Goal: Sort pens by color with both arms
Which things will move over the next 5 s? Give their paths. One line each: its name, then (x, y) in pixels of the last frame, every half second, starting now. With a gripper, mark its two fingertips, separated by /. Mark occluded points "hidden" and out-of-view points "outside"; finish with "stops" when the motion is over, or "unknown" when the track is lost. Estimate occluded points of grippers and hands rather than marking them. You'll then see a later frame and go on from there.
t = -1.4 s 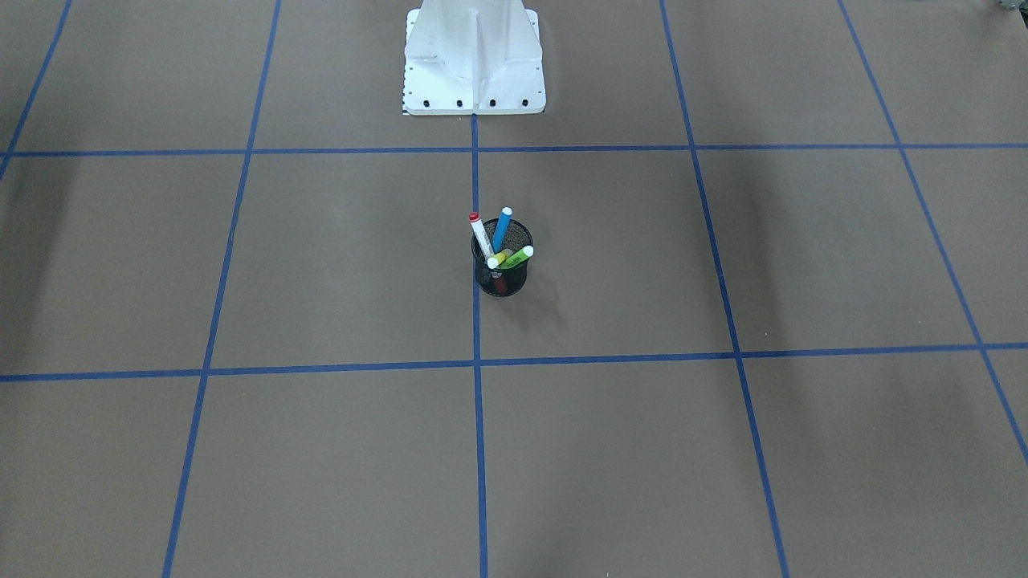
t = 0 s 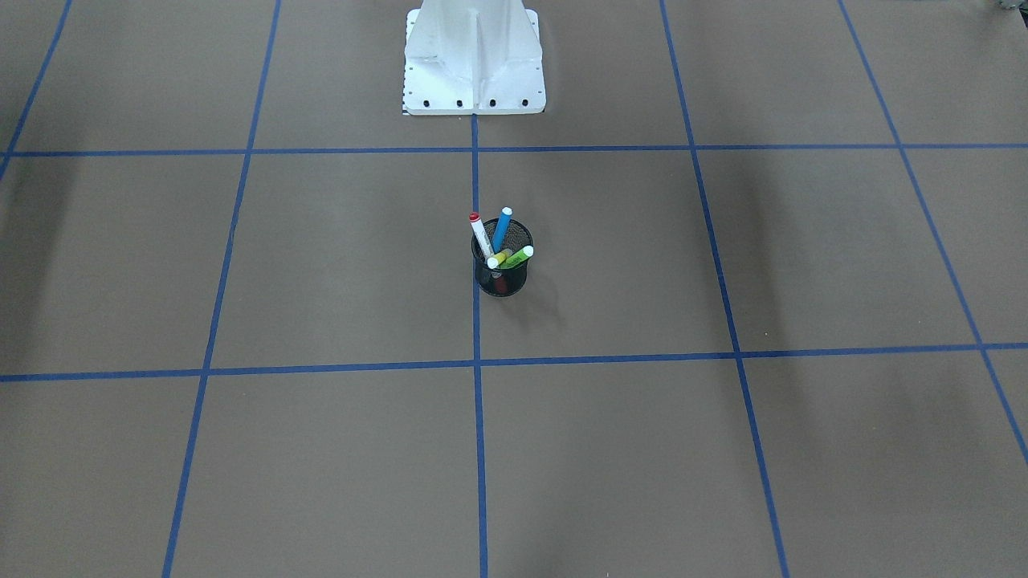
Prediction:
robot's left gripper: outside outside outside outside outside outside outside outside outside/(978, 307) (998, 332)/(926, 321) (965, 333)/(895, 323)
robot's right gripper: outside outside outside outside outside outside outside outside outside (60, 253)/outside (268, 226)/(196, 241)

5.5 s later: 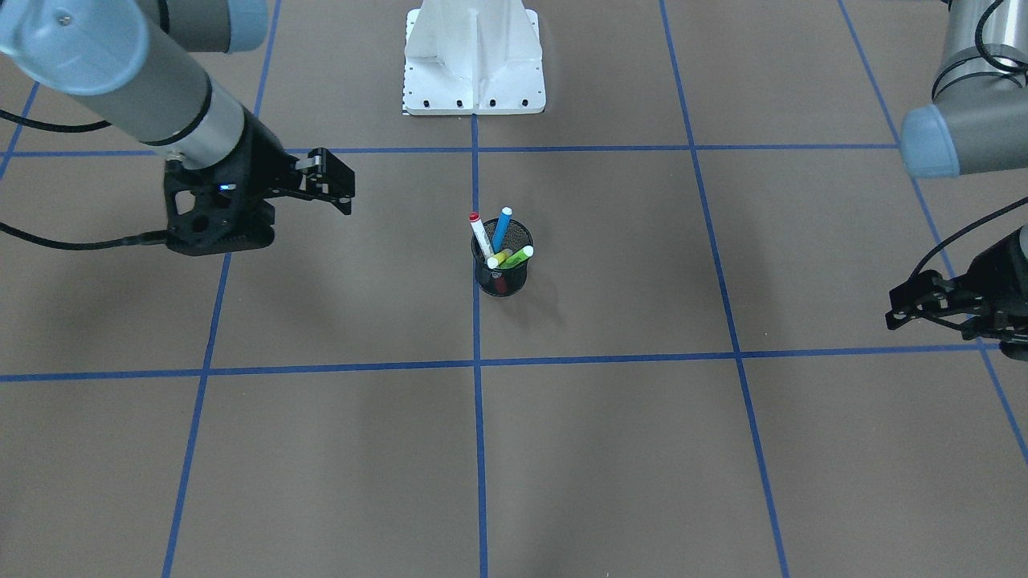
robot's left gripper: (957, 334)/(888, 324) (906, 332)/(840, 324) (894, 334)/(830, 326) stops
robot's right gripper: (417, 214)/(347, 220) (515, 225)/(446, 227) (536, 216)/(472, 220) (553, 220)/(494, 221) (548, 223)/(503, 222) (539, 227)/(496, 224) (531, 228)/(493, 225) (521, 223)/(494, 221) (518, 220)/(494, 218) (514, 219)/(498, 218) (515, 212)/(502, 212)

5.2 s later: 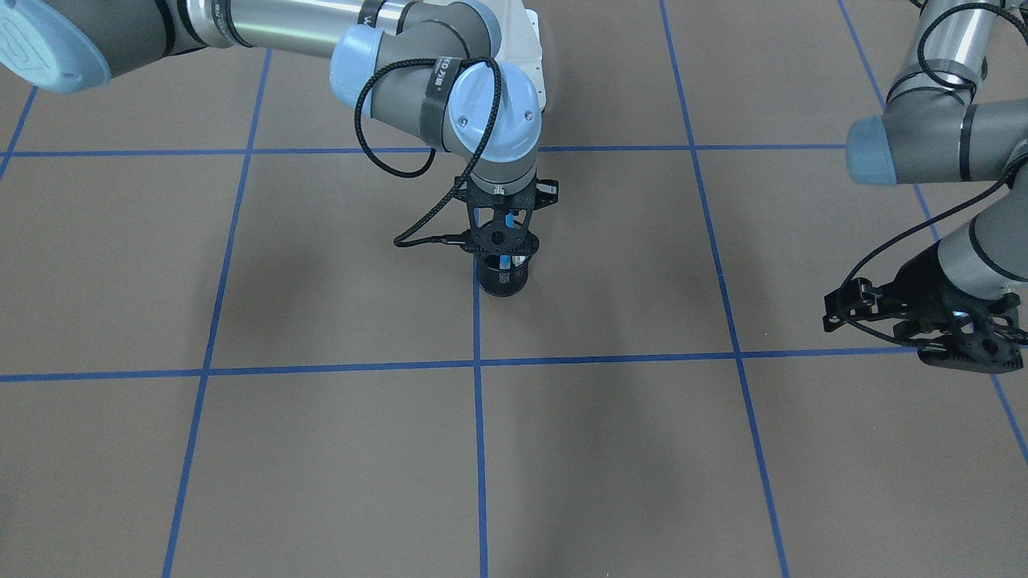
blue pen: (506, 244) (501, 213) (496, 182) (484, 288) (463, 412) (412, 474) (409, 482) (419, 476) stops
robot's left gripper: (892, 335)/(827, 325) (892, 335)/(827, 326) (891, 335)/(825, 326) (889, 337)/(823, 328) (887, 340)/(821, 331) (885, 345)/(819, 335) (884, 346)/(817, 337) (884, 347)/(817, 338) (882, 352)/(815, 342) (869, 360)/(799, 347) (786, 342)/(716, 315)
robot's right gripper: (515, 201)/(503, 200) (508, 150)/(494, 150) (503, 125)/(488, 125) (504, 223)/(487, 225) (463, 367)/(447, 369) (408, 437)/(393, 438) (422, 435)/(409, 436) (426, 432)/(412, 434) (444, 430)/(402, 436) (456, 421)/(386, 433) (401, 419)/(324, 427)

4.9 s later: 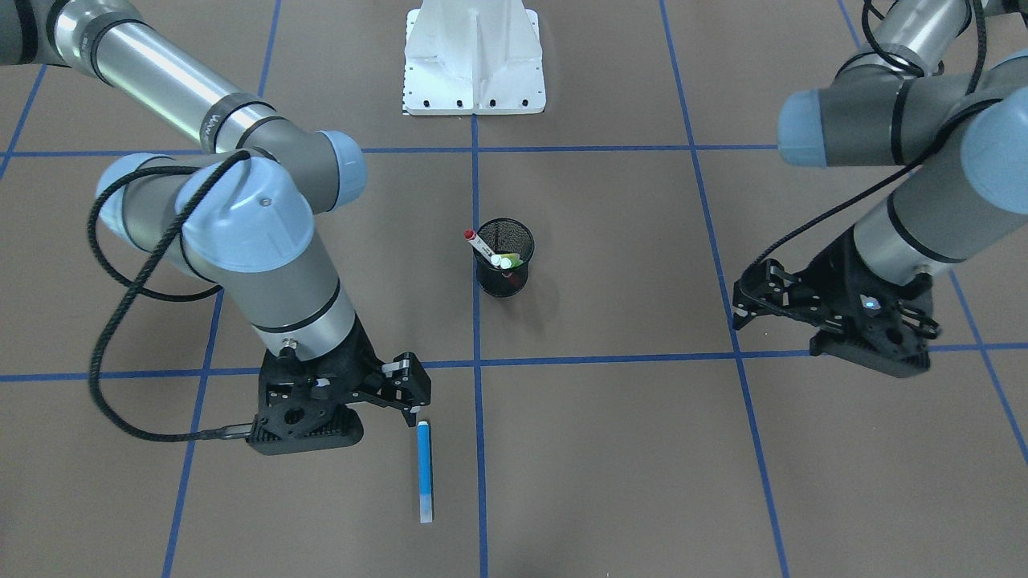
robot's left gripper: (807, 348)/(737, 324) (685, 312)/(624, 268) (584, 284)/(534, 227) (496, 260)/(478, 212) (476, 258)/(459, 210) (467, 248)/(449, 202) (467, 241)/(452, 200) (475, 245)/(461, 209) (475, 243)/(464, 216) stops
robot's right gripper: (412, 421)/(335, 430) (344, 403)/(266, 399) (292, 380)/(217, 369) (246, 365)/(175, 352) (226, 365)/(157, 350) (214, 367)/(146, 351) (210, 366)/(143, 349) stops

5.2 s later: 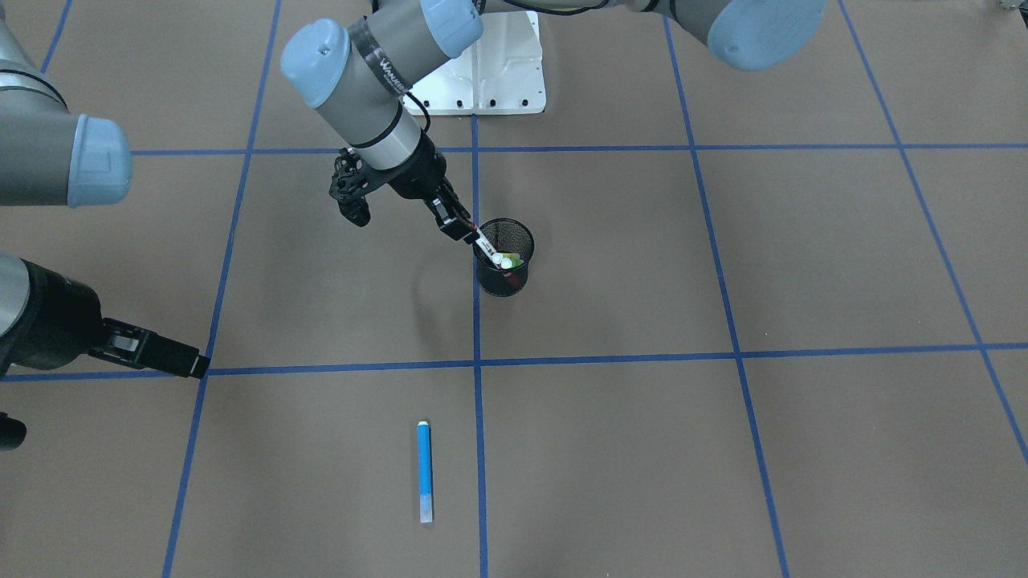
white marker with red cap: (493, 255) (493, 255) (493, 256) (493, 257) (493, 258) (497, 244) (503, 228) (509, 236) (516, 248) (520, 323) (523, 398)
robot's left gripper: (474, 240)/(466, 222) (476, 244)/(468, 225) (480, 246)/(472, 229) (481, 246)/(475, 232) (481, 245)/(478, 238) (481, 236)/(477, 229) (496, 191)/(492, 183) (507, 161)/(502, 153) (520, 217)/(514, 209) (533, 307)/(522, 300) (549, 403)/(534, 398)
robot's right gripper: (204, 368)/(138, 351) (205, 368)/(139, 351) (206, 368)/(140, 351) (207, 367)/(141, 351) (209, 366)/(143, 350) (210, 366)/(144, 350) (219, 363)/(152, 349) (219, 364)/(151, 350) (220, 365)/(152, 356) (222, 365)/(155, 361) (228, 364)/(160, 360)

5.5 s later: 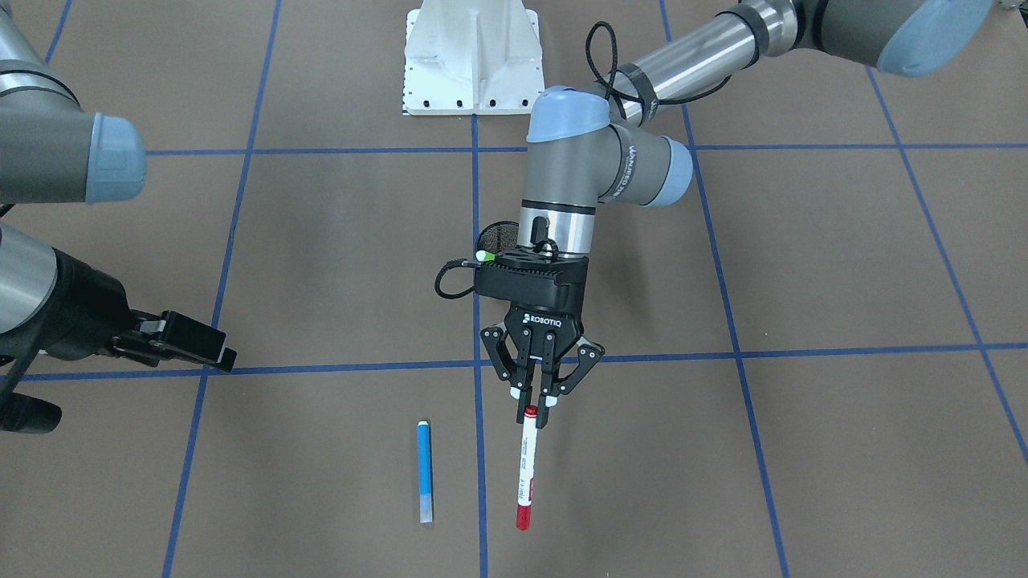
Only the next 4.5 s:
white marker with red cap: (527, 469) (495, 484) (493, 493) (496, 479) (499, 460) stops
robot's left gripper: (529, 428)/(516, 425) (498, 442)/(485, 440) (497, 455)/(484, 454) (515, 452)/(464, 448) (527, 475)/(453, 457) (682, 543)/(587, 516) (865, 572)/(759, 542) (888, 558)/(786, 527) (892, 554)/(790, 522) (892, 550)/(789, 517)
robot's right gripper: (231, 363)/(164, 359) (232, 363)/(164, 359) (232, 364)/(164, 360) (232, 363)/(164, 360) (236, 362)/(167, 360) (257, 356)/(185, 355) (361, 313)/(293, 298) (440, 265)/(378, 248) (480, 251)/(422, 239) (487, 250)/(434, 241)

